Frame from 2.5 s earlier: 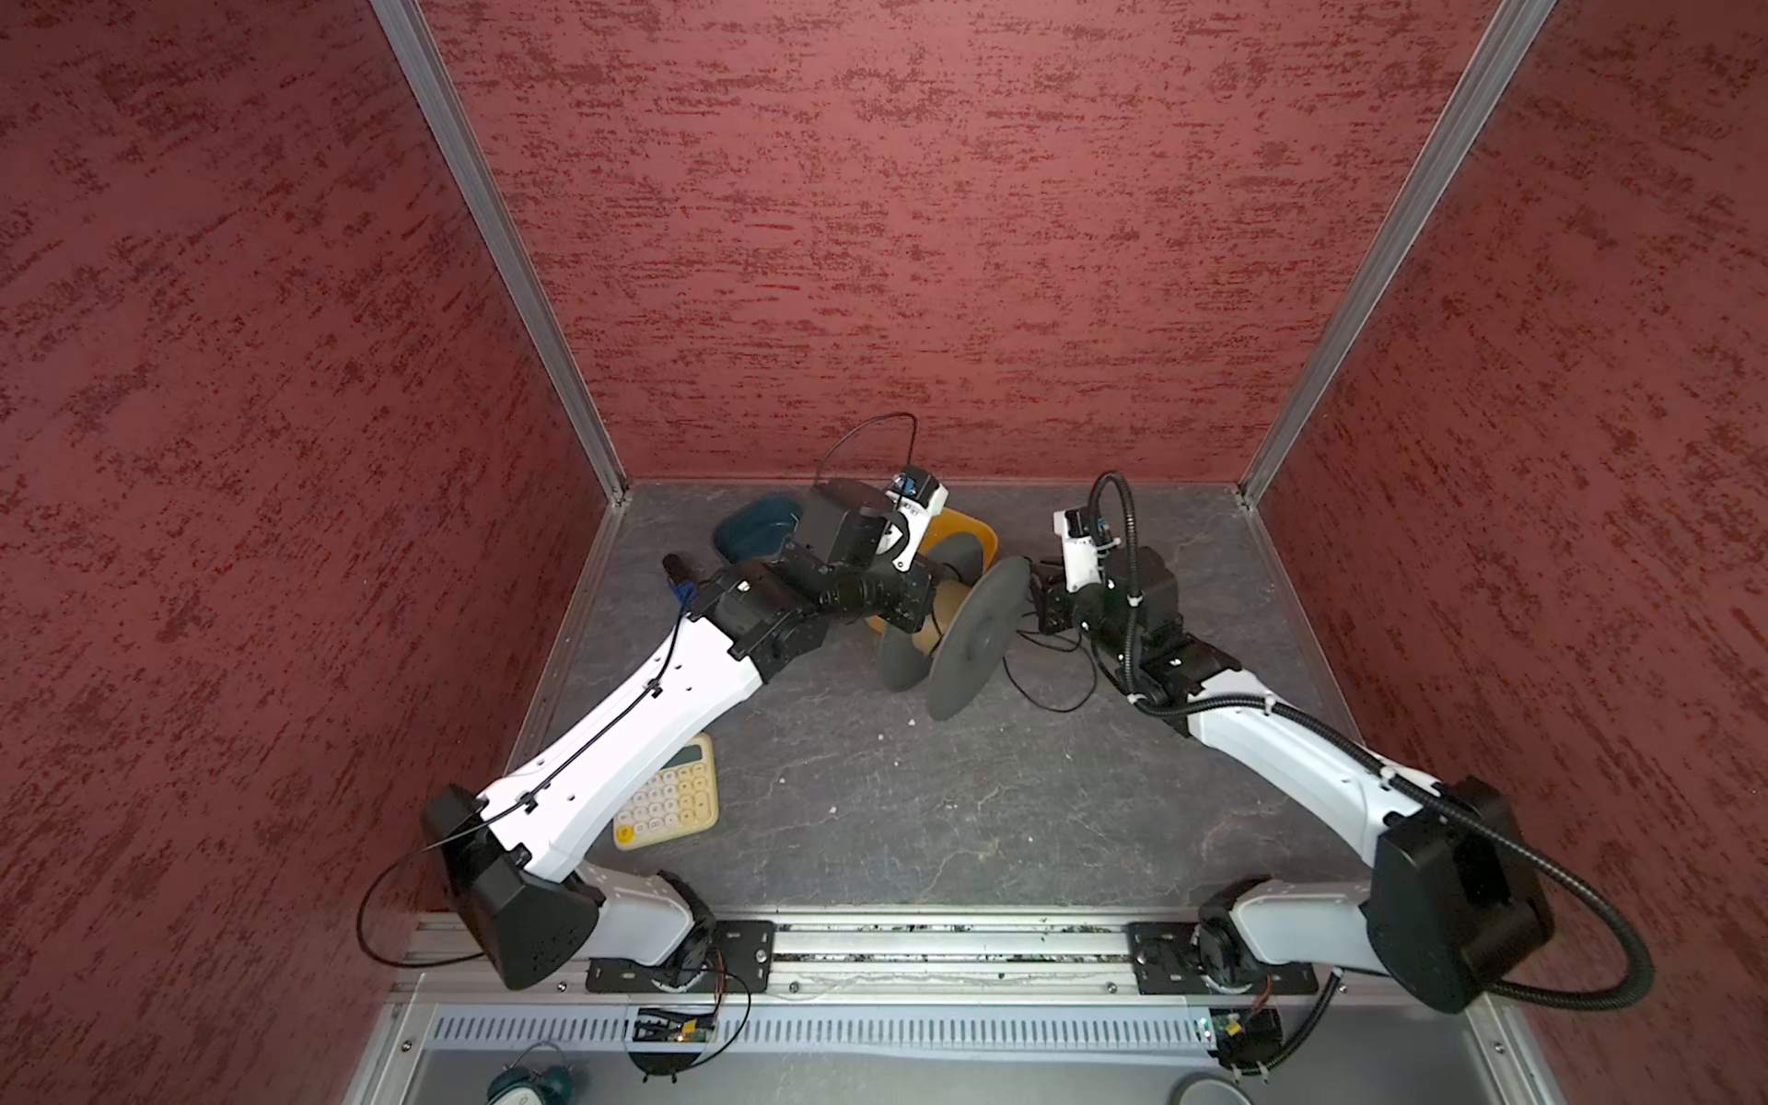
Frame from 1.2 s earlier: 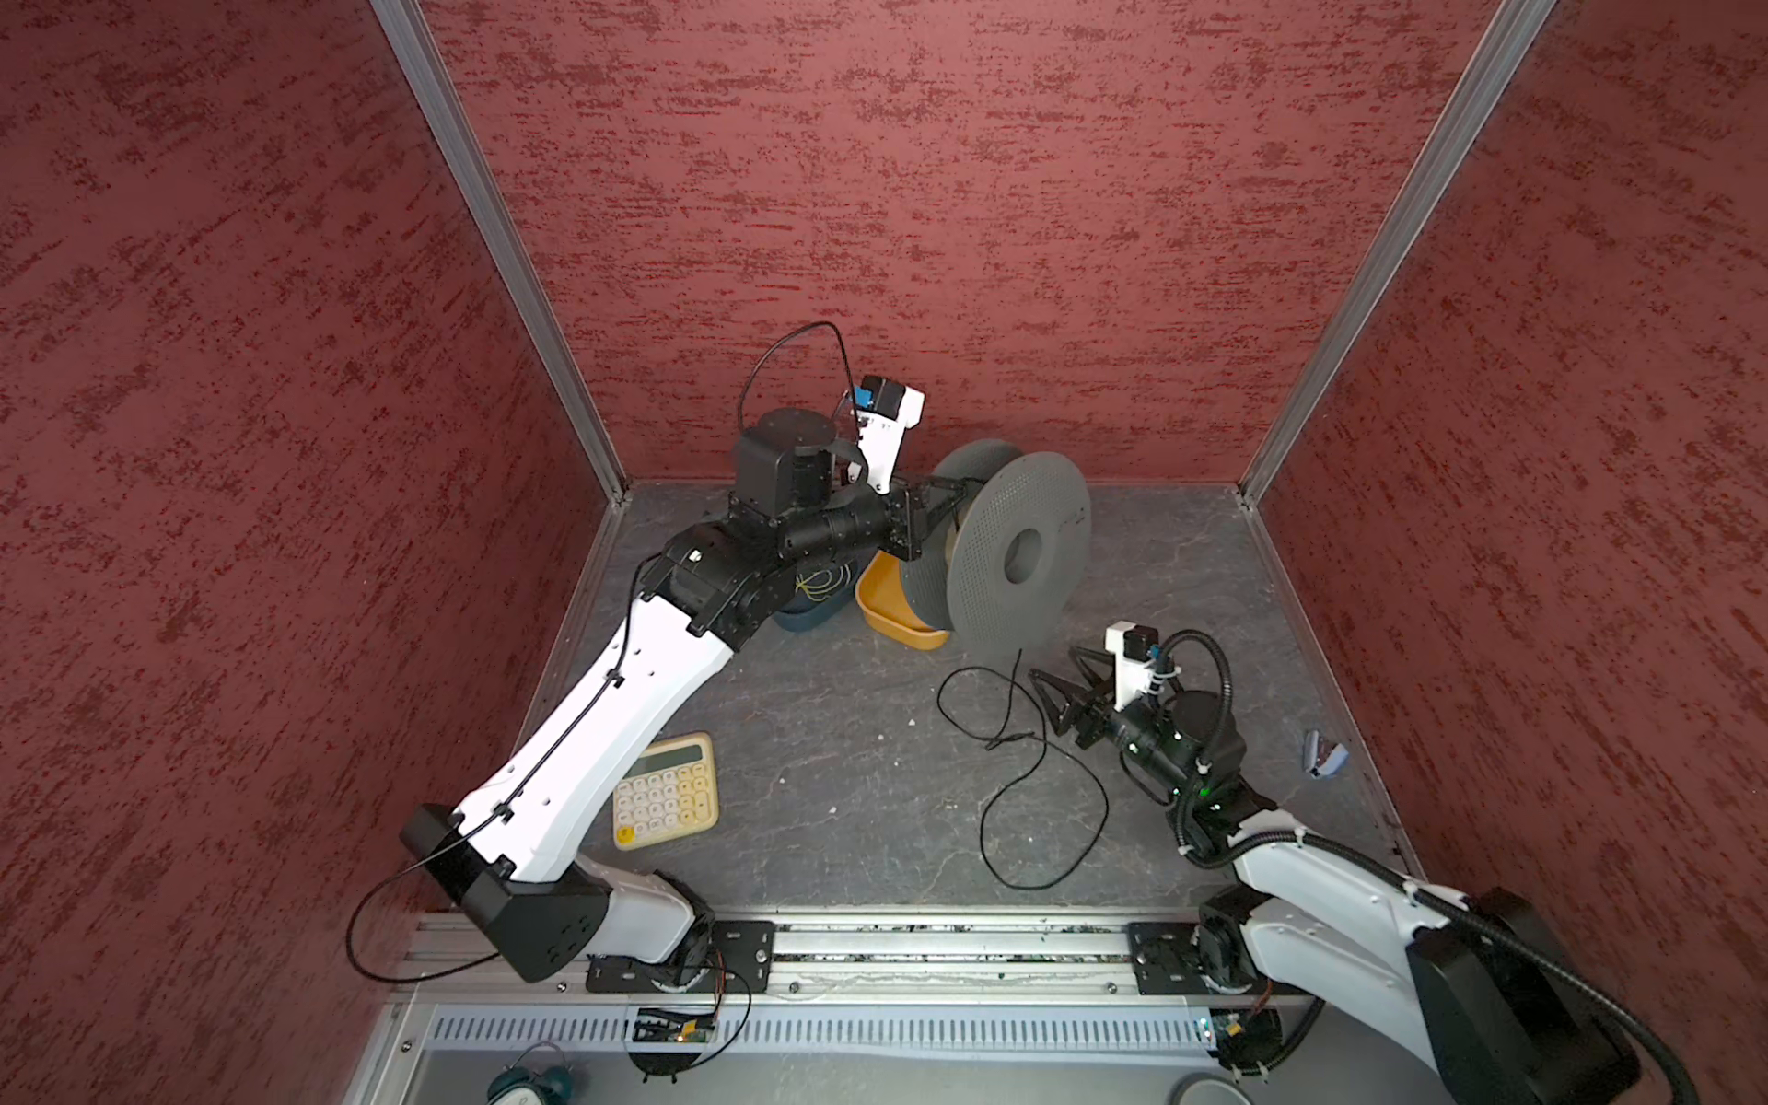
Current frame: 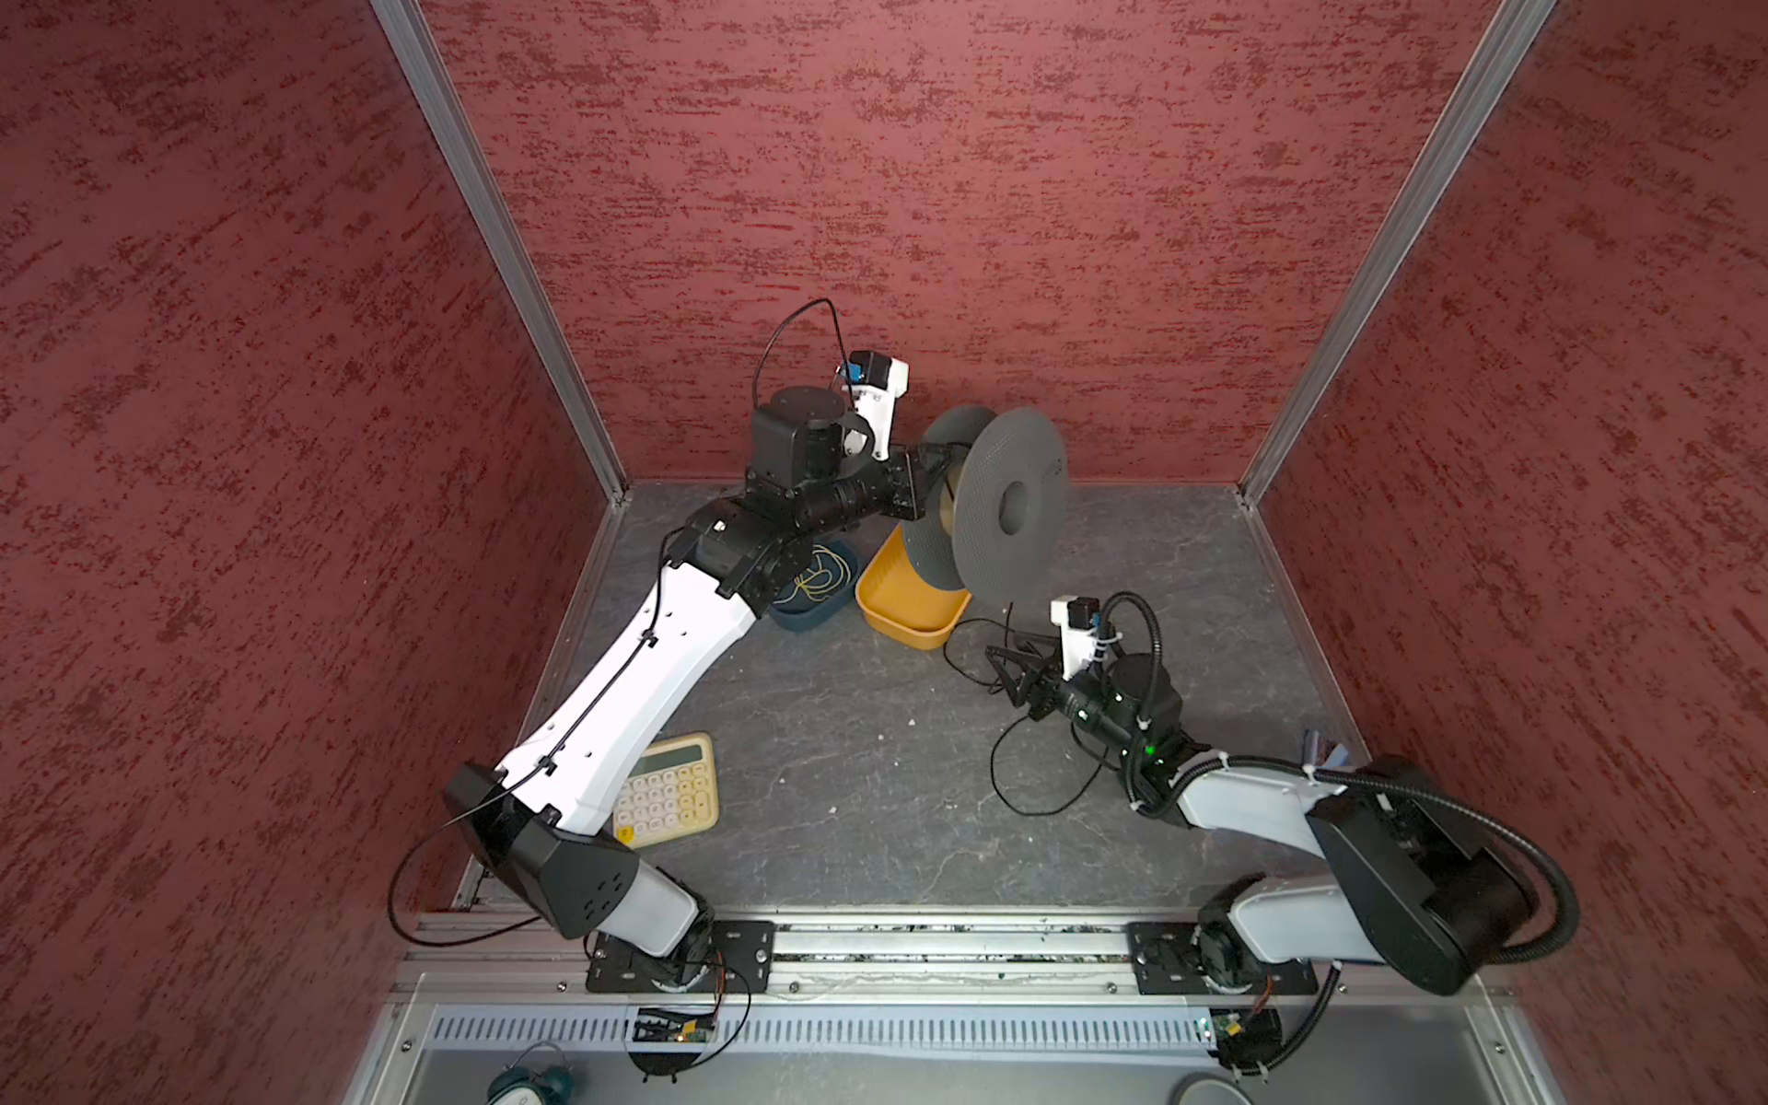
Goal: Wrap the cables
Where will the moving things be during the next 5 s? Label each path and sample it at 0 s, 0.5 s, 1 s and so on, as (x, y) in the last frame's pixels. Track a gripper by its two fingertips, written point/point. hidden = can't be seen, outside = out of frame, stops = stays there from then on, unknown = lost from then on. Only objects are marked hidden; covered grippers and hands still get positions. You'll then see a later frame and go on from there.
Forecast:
grey cable spool: (986, 500) (960, 493) (931, 494) (915, 519) (919, 560) (930, 590) (940, 600) (957, 595) (974, 562) (1000, 509) (1010, 482)
robot's left gripper: (945, 452)/(949, 453) (919, 447)/(922, 447) (890, 455)/(893, 455) (891, 465)/(895, 465) (886, 505)/(890, 506) (913, 554)/(917, 556) (941, 571)/(945, 573) (941, 564)/(945, 566) (941, 519)/(945, 521) (957, 458)/(961, 459) (960, 428)/(964, 429)
robot's right gripper: (988, 648)/(1012, 636) (979, 659)/(979, 659) (985, 664)/(986, 664) (932, 682)/(934, 681) (961, 633)/(962, 632) (998, 558)/(999, 558) (1021, 555)/(1026, 554) (1038, 548)/(1054, 545) (1020, 622)/(1048, 614) (1036, 658)/(1080, 644) (1012, 682)/(1050, 661)

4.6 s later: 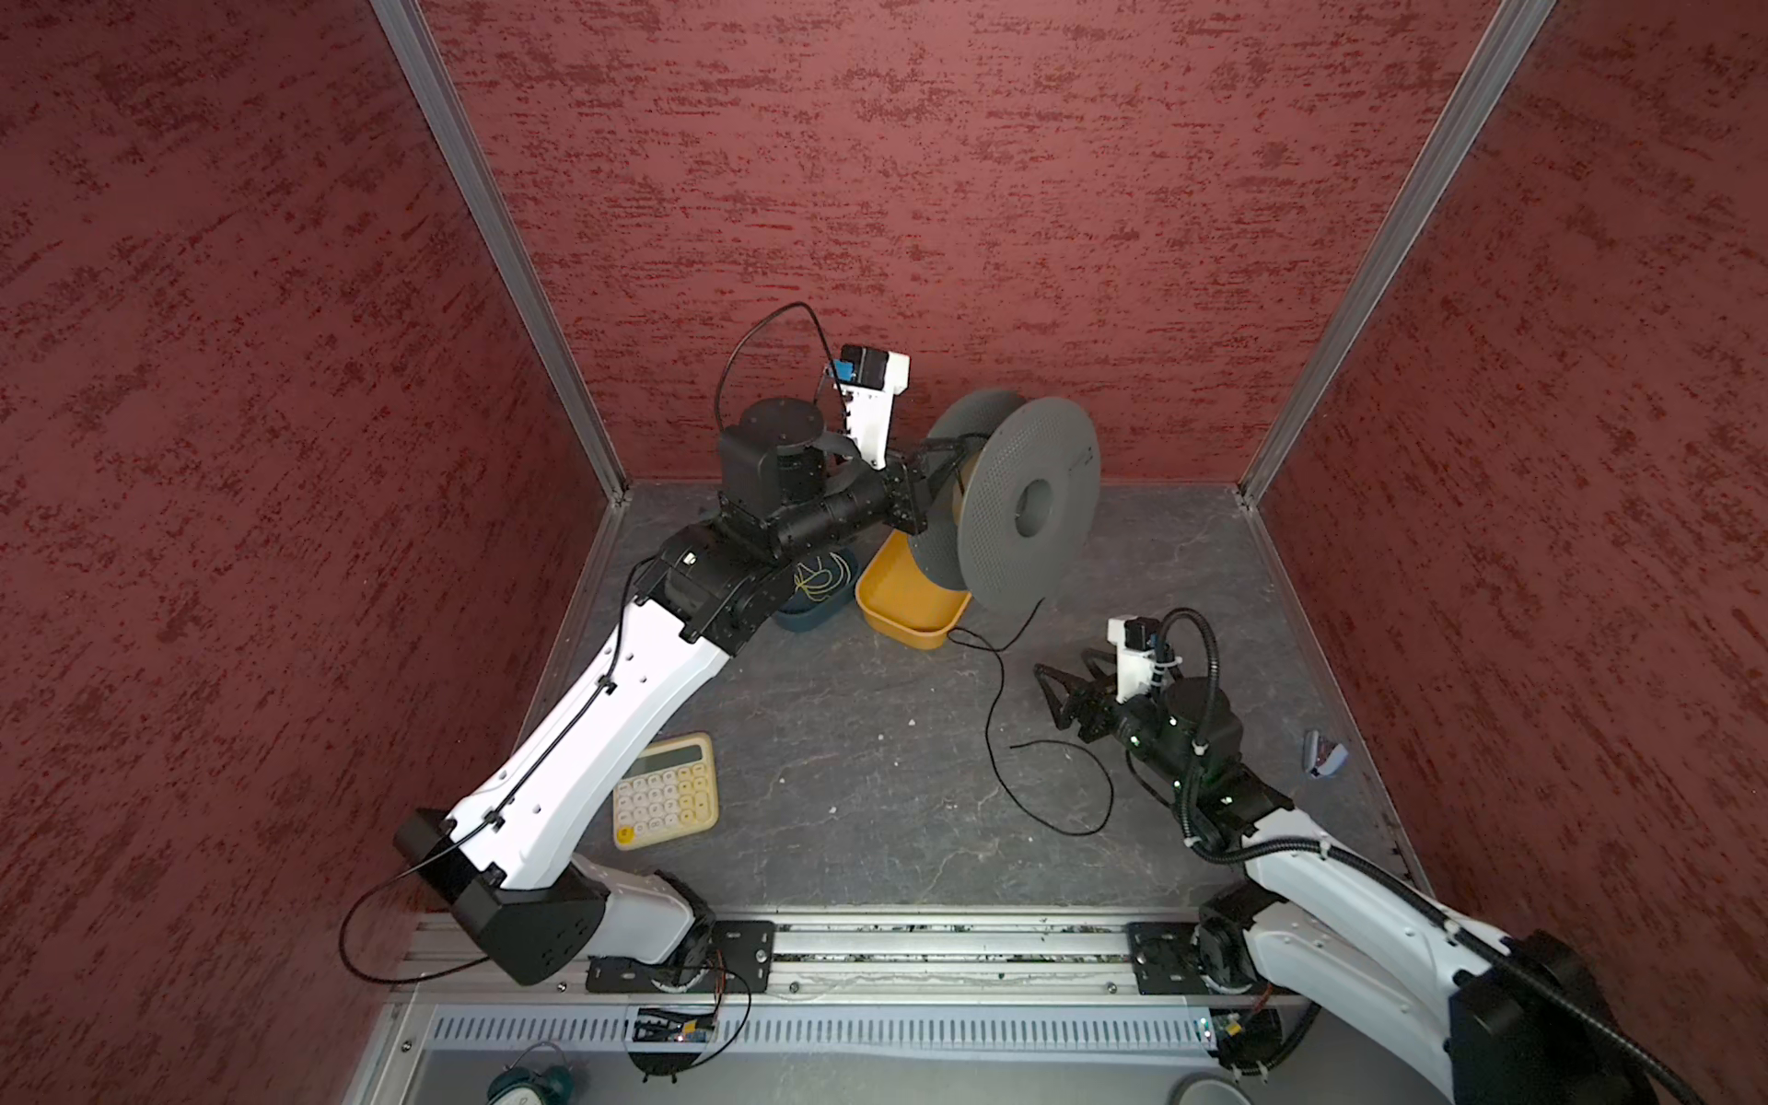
grey cable spool: (1005, 497) (1011, 478) (1003, 479) (964, 482) (936, 527) (932, 565) (936, 588) (934, 594) (967, 608) (1033, 555) (1035, 535)
thin black cable: (1022, 704) (1022, 696) (1022, 694) (1013, 696) (975, 697) (1006, 712) (1026, 700) (1072, 669) (1050, 635) (1050, 583) (1057, 594)
robot's left gripper: (959, 446)/(963, 447) (960, 428)/(964, 429) (959, 434)/(962, 435) (910, 434)/(914, 434) (914, 474)/(919, 475) (907, 526)/(911, 528) (922, 546)/(926, 548) (933, 558)/(937, 560) (950, 552)/(953, 554) (996, 499)/(1000, 502) (999, 475)/(1003, 478)
robot's right gripper: (1035, 668)/(1078, 654) (1009, 674)/(1046, 653) (990, 612)/(1002, 605) (960, 620)/(961, 620) (910, 676)/(910, 675) (988, 609)/(989, 609) (1003, 557)/(1009, 555) (1045, 536)/(1058, 533) (1018, 599)/(1042, 594) (1040, 633)/(1093, 614) (1063, 655)/(1122, 642)

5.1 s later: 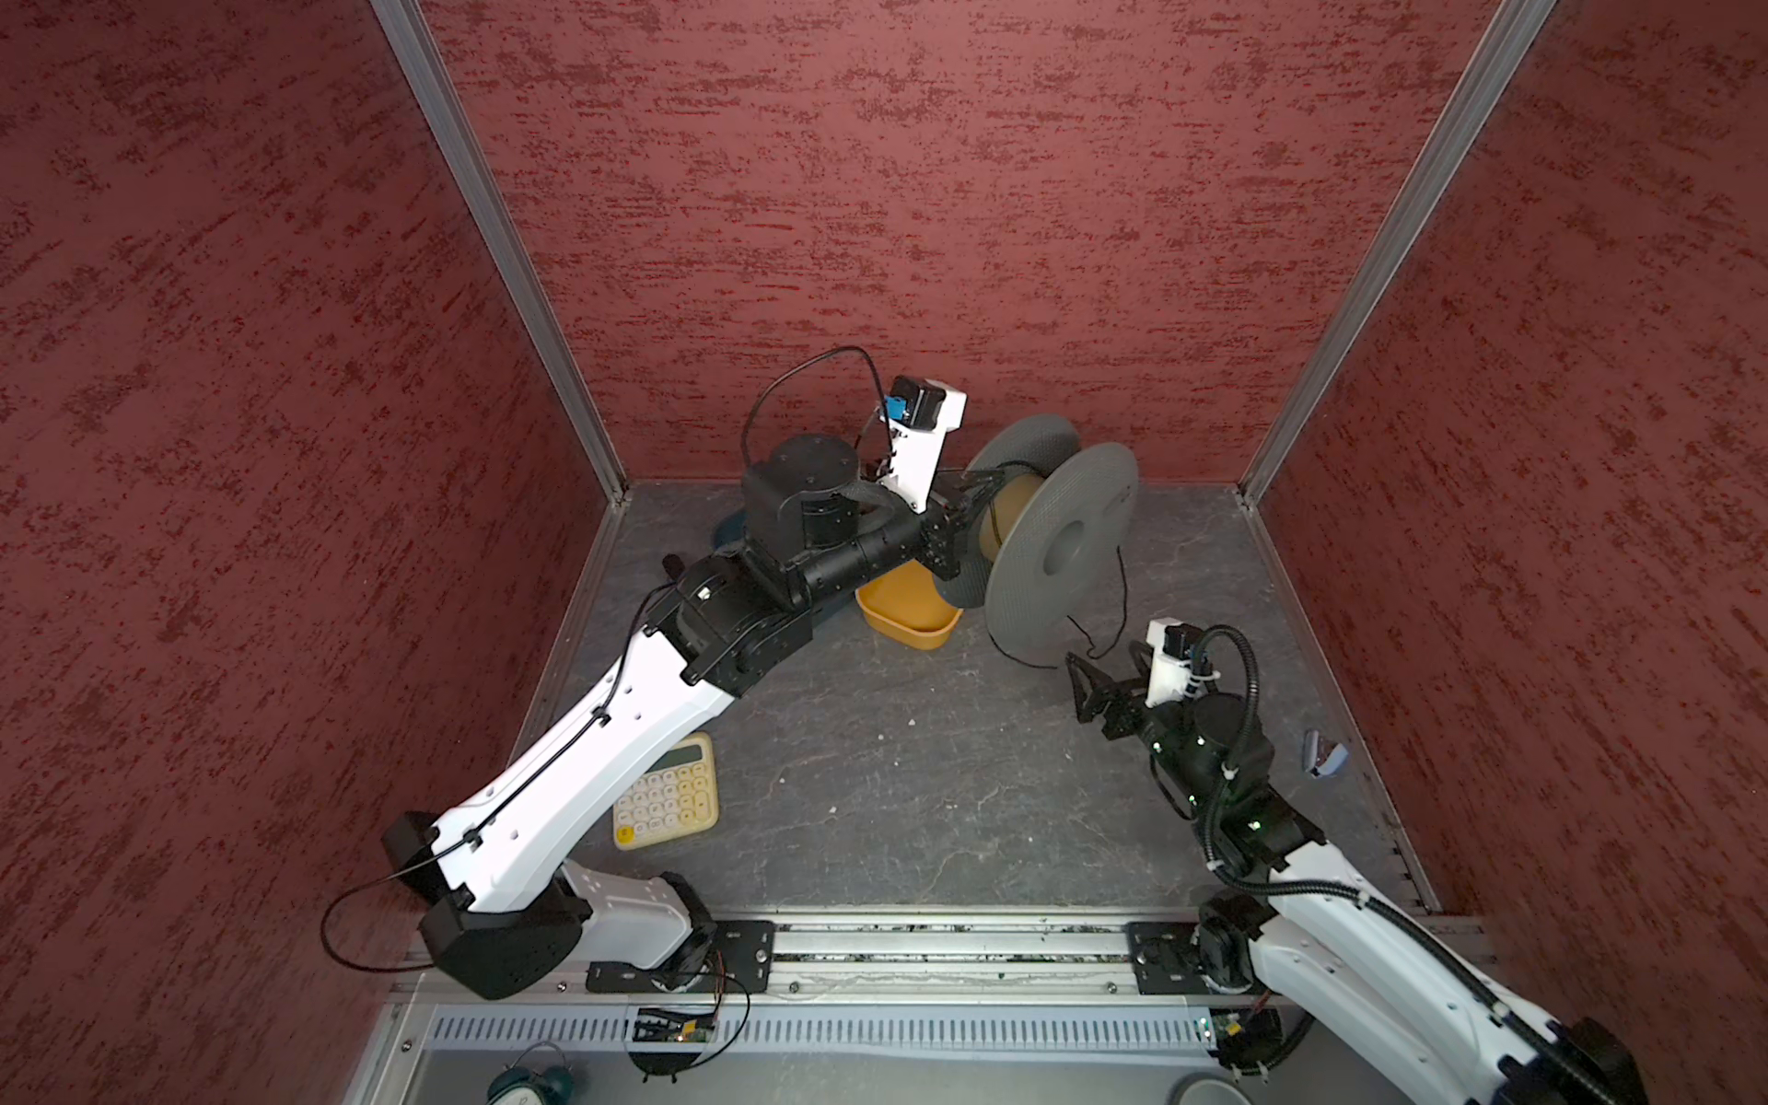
grey cable spool: (1036, 530) (1030, 522) (1008, 508) (964, 494) (957, 525) (953, 561) (947, 586) (953, 611) (978, 605) (1007, 553) (1016, 535)
thin black cable: (1058, 597) (1058, 591) (1042, 588) (989, 583) (977, 614) (970, 633) (972, 674) (1061, 613) (1006, 608) (1047, 637) (1026, 605)
robot's left gripper: (998, 474)/(1002, 476) (992, 469)/(996, 471) (964, 454)/(968, 456) (929, 451)/(933, 452) (928, 487)/(932, 488) (932, 531)/(936, 532) (946, 549)/(950, 550) (950, 559)/(954, 561) (964, 542)/(968, 544) (985, 493)/(990, 496) (984, 487)/(988, 490)
robot's right gripper: (1069, 657)/(1127, 646) (1076, 657)/(1119, 649) (1079, 622)/(1080, 622) (1006, 660)/(1007, 660) (937, 663)/(938, 663) (995, 614)/(996, 614) (1026, 573)/(1036, 571) (1059, 546)/(1071, 544) (1030, 625)/(1058, 619) (1044, 652)/(1092, 635) (1065, 665)/(1112, 650)

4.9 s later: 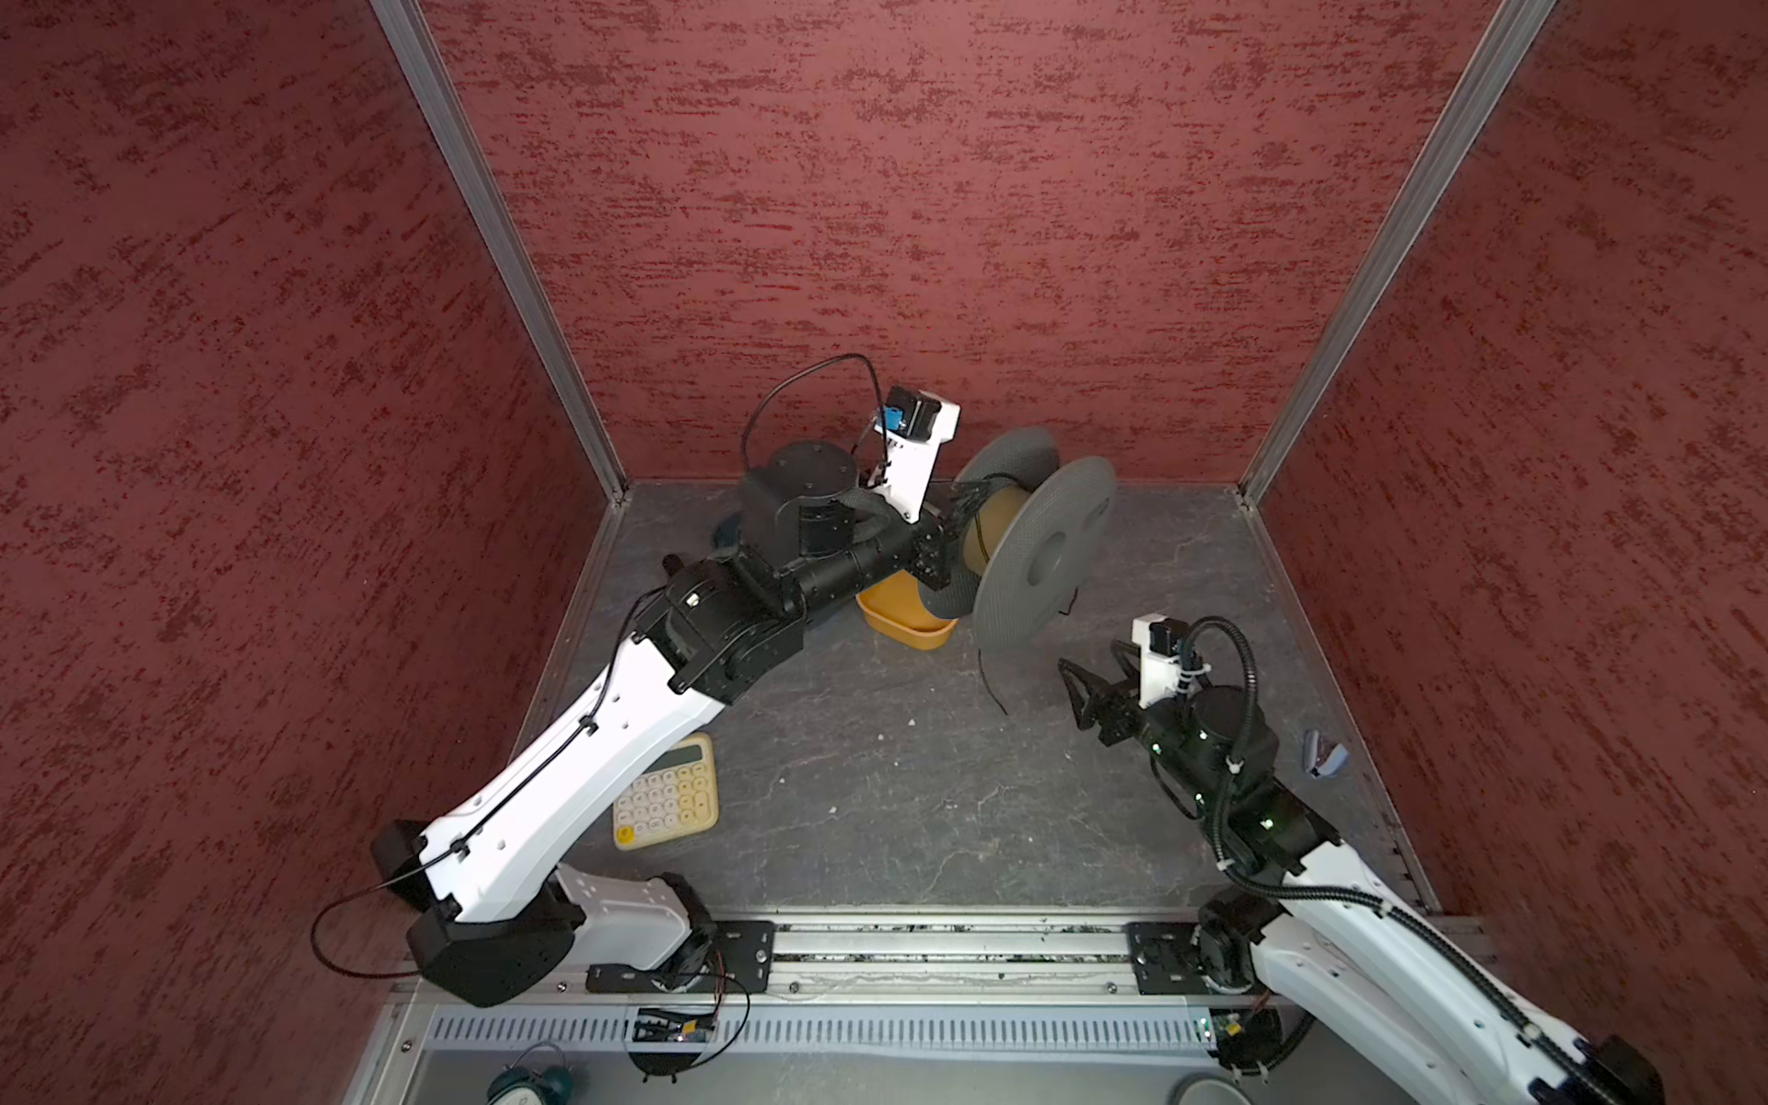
grey cable spool: (1017, 536) (1012, 531) (1009, 530) (1005, 530) (982, 523) (958, 530) (961, 544) (965, 559) (965, 581) (956, 599) (956, 613)
thin black cable: (1017, 597) (1063, 638) (1064, 646) (1060, 653) (1042, 660) (998, 685) (983, 706) (1003, 705) (1014, 677) (1008, 650) (1022, 613)
robot's left gripper: (984, 486)/(988, 488) (978, 484)/(982, 486) (982, 490)/(986, 492) (980, 491)/(985, 493) (946, 475)/(951, 476) (919, 478)/(923, 478) (938, 500)/(942, 501) (946, 501)/(950, 501) (946, 534)/(950, 534) (943, 547)/(947, 548) (954, 566)/(958, 568)
robot's right gripper: (1060, 662)/(1108, 646) (1064, 651)/(1112, 638) (1068, 634)/(1115, 621) (1060, 599)/(1080, 592) (1047, 601)/(1047, 601) (972, 646)/(972, 646) (976, 630)/(976, 630) (1013, 621)/(1016, 621) (1020, 607)/(1024, 606) (992, 560)/(995, 559) (1025, 563)/(1027, 562)

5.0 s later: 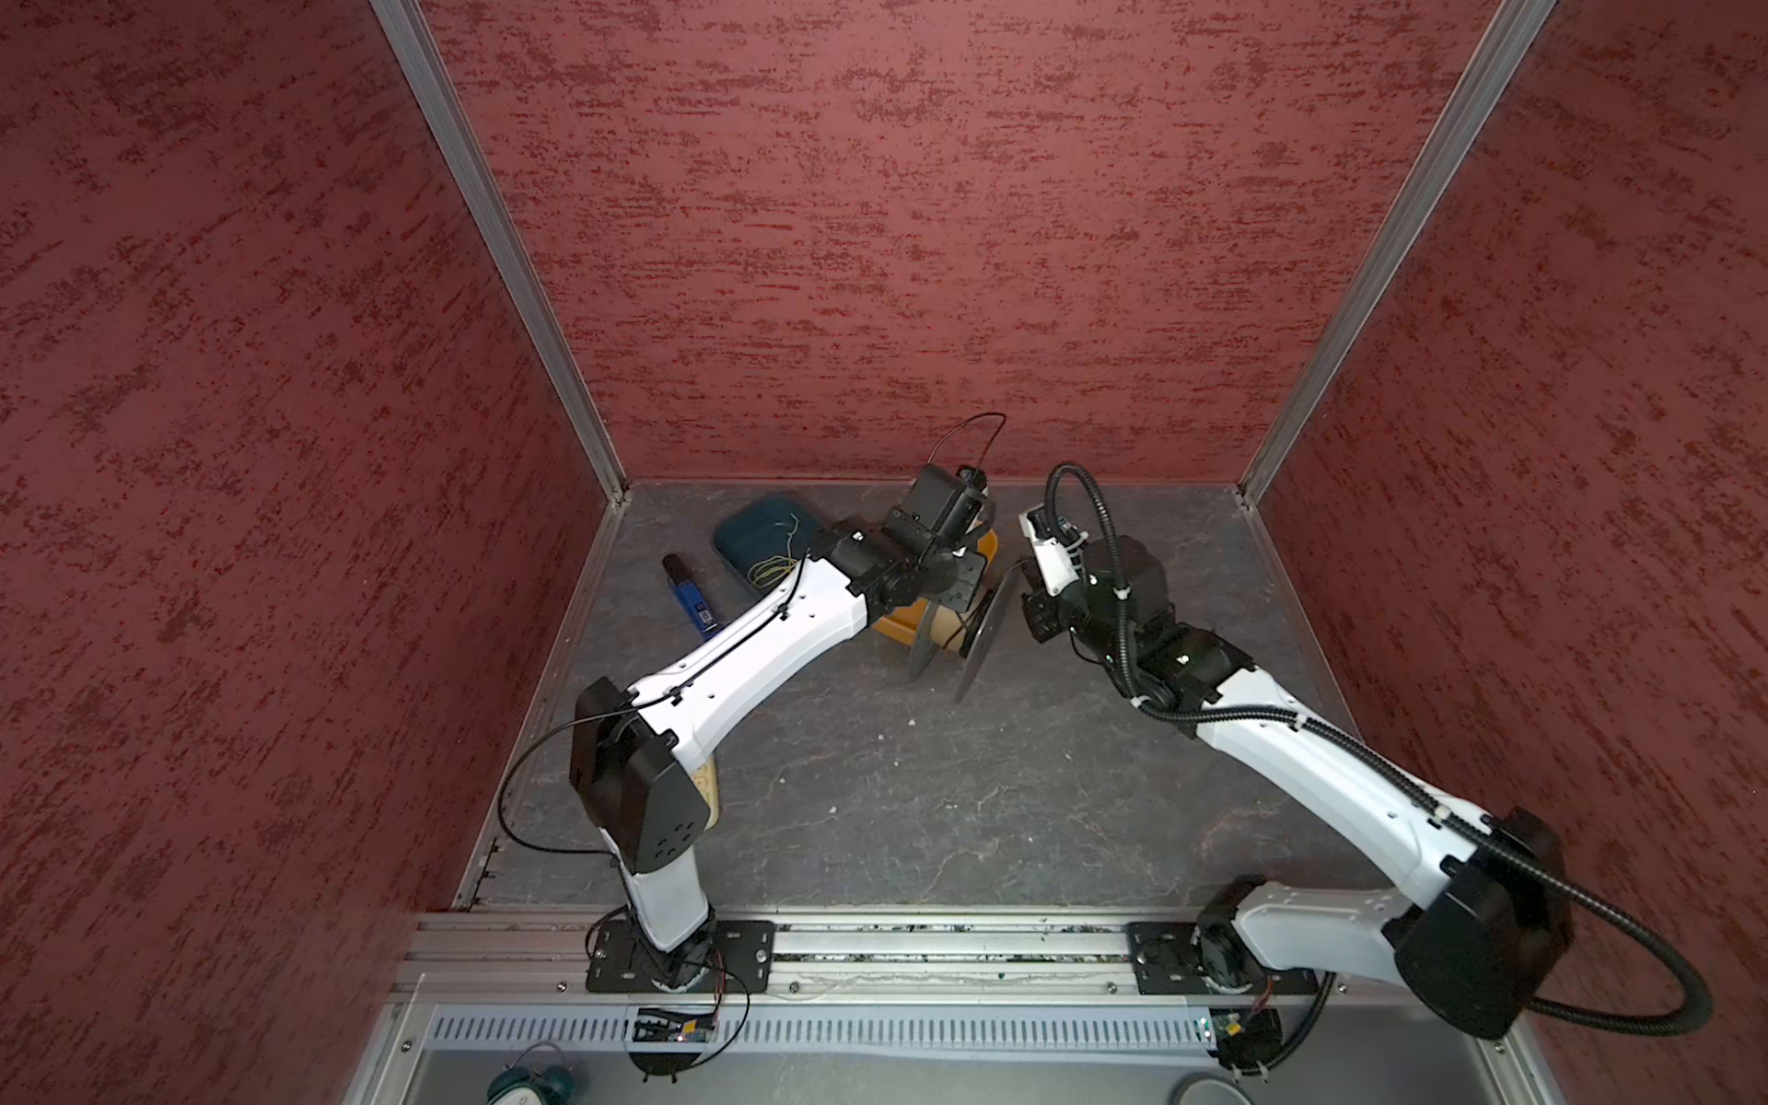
grey cable spool: (956, 613) (956, 633) (956, 638) (970, 603) (983, 580) (994, 570) (1004, 562) (1003, 558) (997, 565) (988, 566) (978, 561)
thin black cable: (1022, 613) (1014, 613) (989, 619) (987, 596) (988, 583) (997, 578) (1007, 574) (1021, 572) (1028, 580) (1022, 581) (1012, 574)
robot's left gripper: (954, 566)/(958, 568) (956, 581)/(959, 583) (948, 581)/(951, 583) (941, 542)/(944, 543) (944, 526)/(947, 526) (950, 533)/(953, 532) (964, 528)/(966, 527) (954, 525)/(956, 524) (952, 533)/(954, 532) (947, 532)/(948, 531) (934, 526)/(935, 525)
robot's right gripper: (1025, 563)/(1027, 562) (1037, 577)/(1040, 576) (1041, 604)/(1049, 601) (1035, 642)/(1045, 638) (1042, 640)/(1044, 640) (1002, 664)/(1003, 664) (1002, 642)/(1003, 642) (1018, 640)/(1032, 636) (1052, 655)/(1077, 651) (1092, 637)/(1134, 645) (1113, 614)/(1163, 626)

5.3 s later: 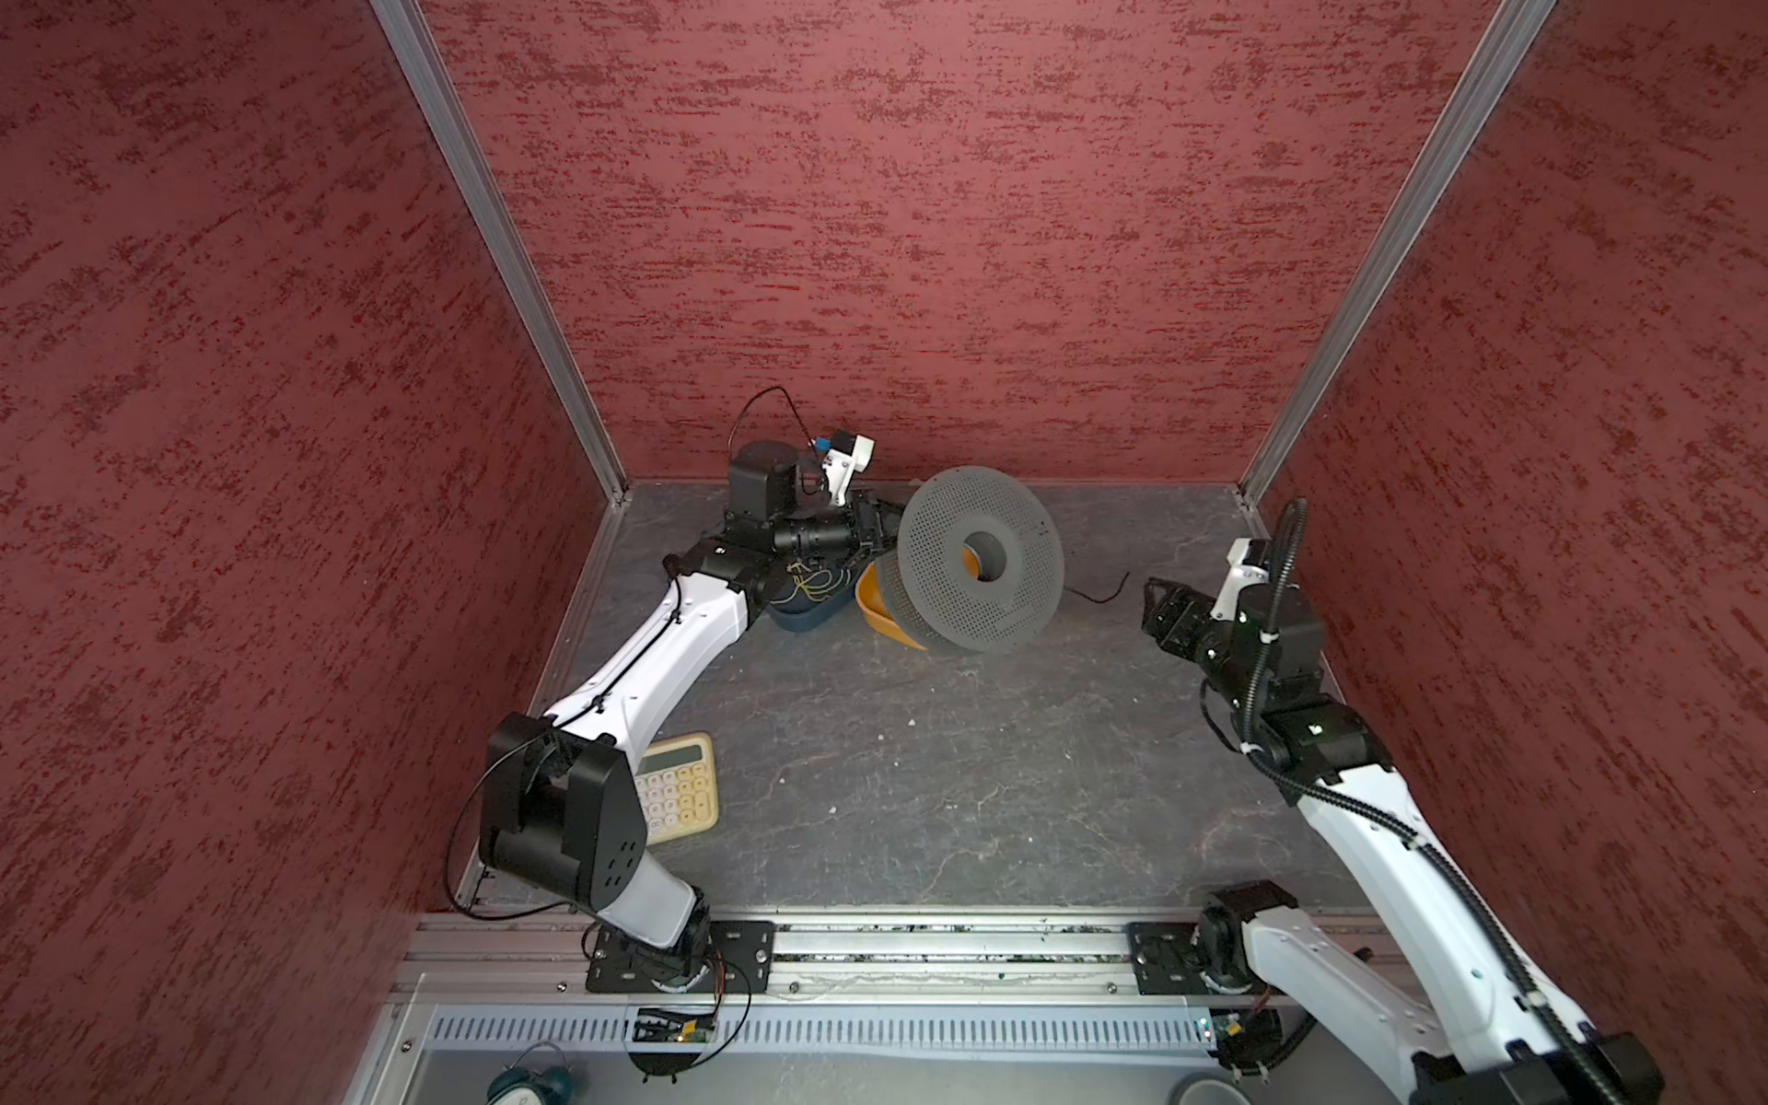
thin black cable: (1005, 569) (1005, 569) (1005, 569) (1004, 569) (998, 567) (995, 564) (997, 560) (995, 555) (989, 547) stops
robot's right gripper: (1148, 583)/(1196, 602) (1131, 572)/(1166, 593) (1098, 562)/(1121, 583) (1082, 567)/(1094, 587) (1108, 570)/(1135, 592) (1117, 615)/(1149, 627) (1090, 610)/(1123, 608) (1086, 581)/(1117, 576) (1085, 590)/(1085, 590) (1073, 617)/(1115, 612) (1053, 566)/(1092, 560)

